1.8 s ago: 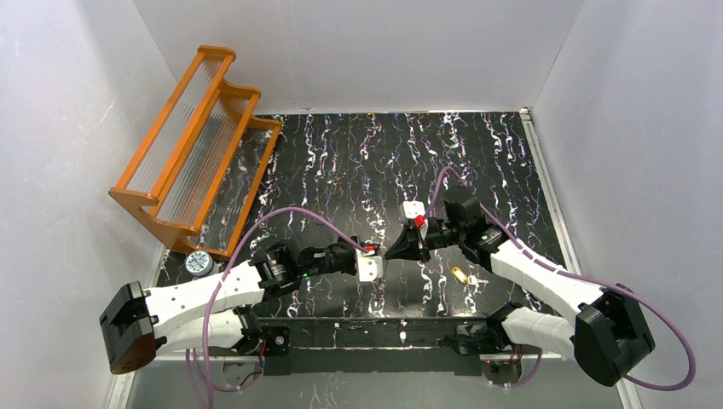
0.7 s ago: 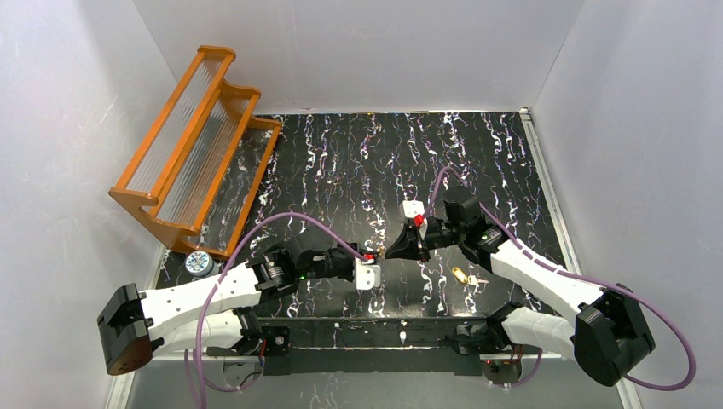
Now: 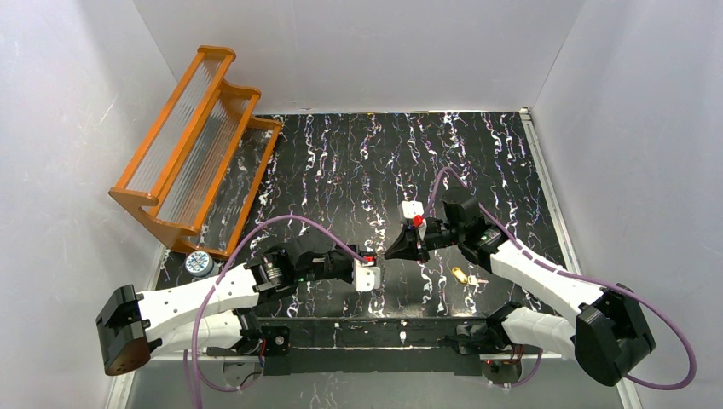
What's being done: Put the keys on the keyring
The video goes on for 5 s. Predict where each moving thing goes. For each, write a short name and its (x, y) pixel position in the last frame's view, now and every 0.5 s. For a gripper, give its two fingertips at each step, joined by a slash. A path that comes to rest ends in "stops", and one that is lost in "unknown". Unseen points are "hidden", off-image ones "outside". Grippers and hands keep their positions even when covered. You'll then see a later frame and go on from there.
key with yellow tag: (376, 258) (366, 291) (358, 317) (358, 317) (358, 317) (358, 317) (358, 317) (358, 317) (358, 317) hidden hidden
robot's left gripper: (375, 253)/(375, 255) (368, 257)/(368, 259) (365, 246)/(367, 263) (346, 247)/(366, 272) (357, 248)/(369, 278) (371, 254)/(374, 276) (373, 252)/(377, 269) (353, 267)/(364, 280) (352, 290)/(363, 302) (366, 297)/(369, 317) (363, 307)/(362, 322)
robot's right gripper: (384, 255)/(384, 255) (384, 253)/(384, 253) (384, 253)/(384, 253) (389, 249)/(389, 249) (393, 260)/(393, 260) (393, 256)/(393, 256) (394, 256)/(394, 256) (399, 250)/(399, 250) stops

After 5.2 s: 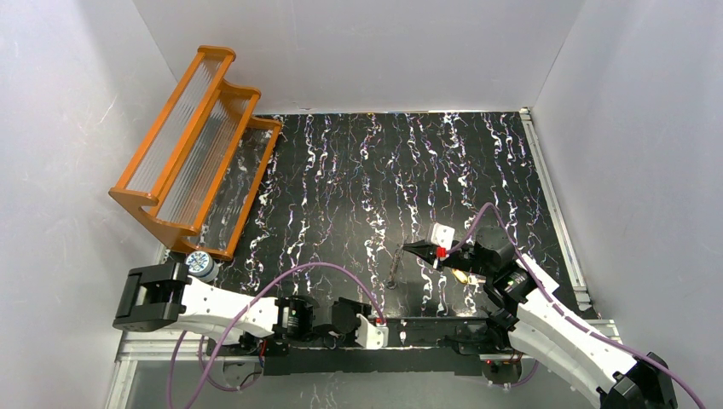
robot's left gripper: (362, 305)/(362, 318) (364, 309)/(363, 319) (366, 313)/(366, 315) (371, 299)/(371, 301) (371, 299)/(373, 311) (370, 301)/(371, 312) (368, 302)/(370, 313) (371, 300)/(372, 312) (359, 298)/(360, 313) (363, 302)/(363, 313) (365, 304)/(365, 306)

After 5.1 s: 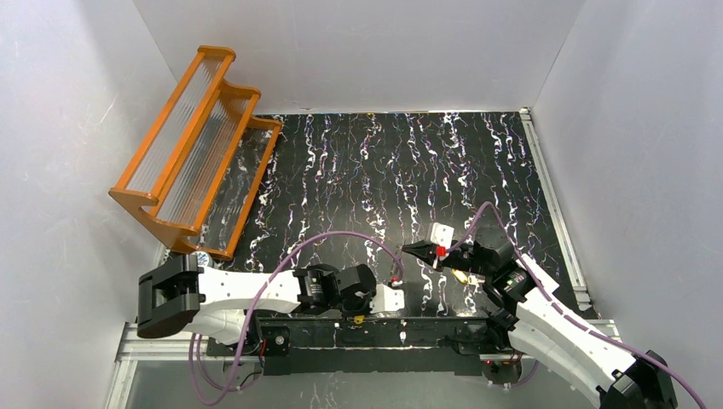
key with yellow tag: (359, 319) hidden hidden (380, 275) (379, 274) (378, 277) (377, 315) (377, 316) (377, 316) hidden hidden
large metal keyring: (395, 267) (393, 269) (395, 282) (396, 290) (395, 289) (393, 287) (388, 283) (392, 264) (403, 257) stops
robot's left gripper: (365, 303)/(365, 304) (356, 268)/(357, 270) (368, 255)/(368, 257) (379, 267)/(380, 269) (383, 271)/(383, 274) (379, 275)/(379, 277) (372, 267)/(375, 284) (363, 279)/(373, 297) (371, 296)/(374, 314) (380, 303)/(380, 314) (382, 307)/(382, 310)
robot's right gripper: (402, 248)/(402, 248) (396, 251)/(396, 251) (388, 269)/(388, 269) (388, 273)/(388, 273) (387, 271)/(387, 271) (388, 269)/(388, 269) (388, 264)/(388, 264) (397, 246)/(397, 246) (407, 234)/(407, 234) stops

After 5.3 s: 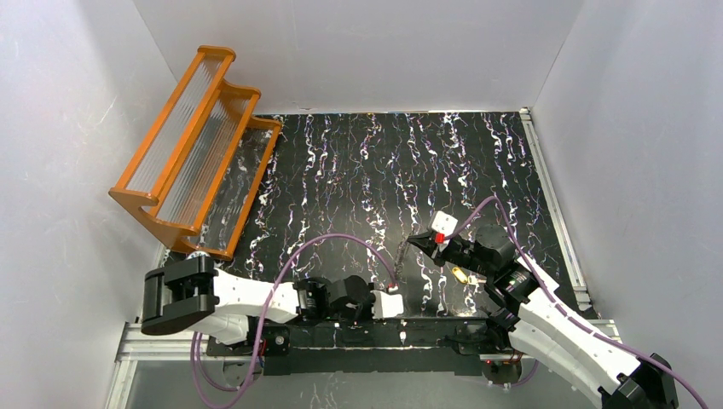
robot's left gripper: (379, 303)/(379, 305) (377, 295)/(377, 297) (372, 266)/(373, 267) (361, 255)/(377, 272) (356, 273)/(371, 271) (375, 293)/(381, 289) (377, 294)/(385, 290) (380, 289)/(394, 288) (376, 283)/(389, 285) (376, 261)/(389, 262) (379, 232)/(391, 231)

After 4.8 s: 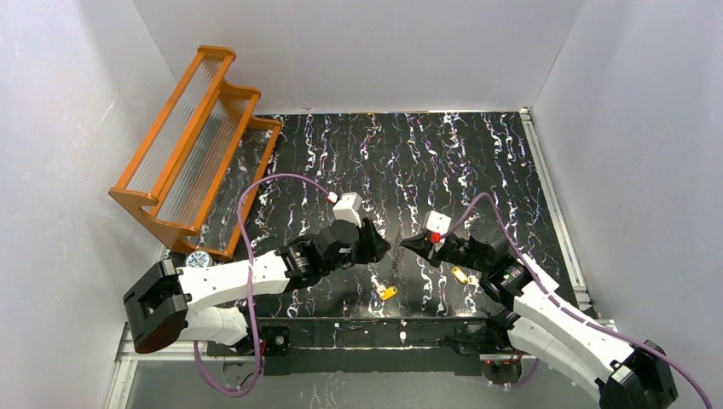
large metal keyring: (396, 258) (395, 260) (395, 260) (396, 259) (395, 258) (395, 258) (394, 252) (390, 243) (375, 242) (375, 256) (378, 260)
robot's left gripper: (376, 243)/(388, 242) (386, 231)/(398, 226) (395, 236)/(404, 231) (395, 232)/(403, 225) (394, 230)/(400, 225) (396, 232)/(401, 227) (398, 227)/(399, 226) (388, 214)/(390, 214) (380, 218)/(381, 219) (380, 243)/(381, 244) (384, 243)/(385, 245)
robot's right gripper: (401, 242)/(401, 242) (398, 238)/(398, 238) (400, 234)/(400, 234) (401, 233)/(401, 233) (400, 234)/(400, 234) (399, 234)/(399, 234) (399, 234)/(399, 234) (396, 238)/(404, 219) (395, 239)/(403, 219) (388, 249)/(390, 235) (384, 252)/(385, 244)

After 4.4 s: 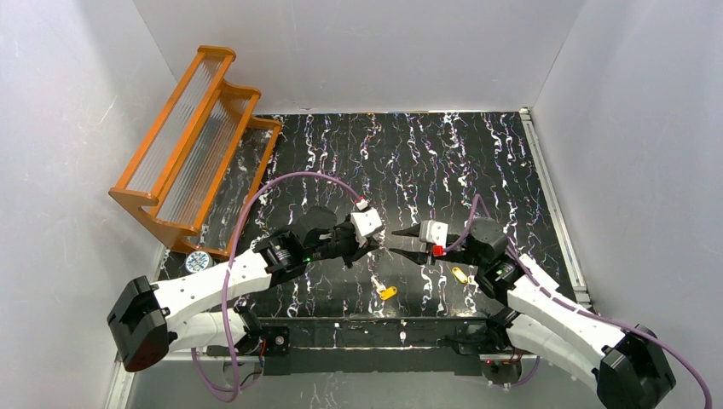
large metal keyring: (375, 255) (378, 259) (380, 263) (381, 263) (381, 261) (381, 261) (380, 262) (376, 262) (368, 259) (365, 252) (360, 251)
robot's left gripper: (378, 243)/(379, 245) (384, 243)/(385, 245) (385, 245)/(386, 247) (376, 236)/(381, 251) (376, 244)/(378, 252) (381, 249)/(382, 253) (382, 248)/(383, 253) (380, 247)/(381, 249) (369, 242)/(369, 244) (364, 235)/(365, 237) (349, 228)/(350, 230)
robot's right gripper: (389, 248)/(391, 233) (384, 252)/(385, 245) (384, 246)/(384, 246) (384, 246)/(384, 246) (384, 248)/(384, 248) (384, 249)/(384, 249) (384, 249)/(384, 249) (385, 256)/(386, 239) (387, 251)/(396, 215) (393, 226)/(415, 210) (392, 265)/(404, 264)

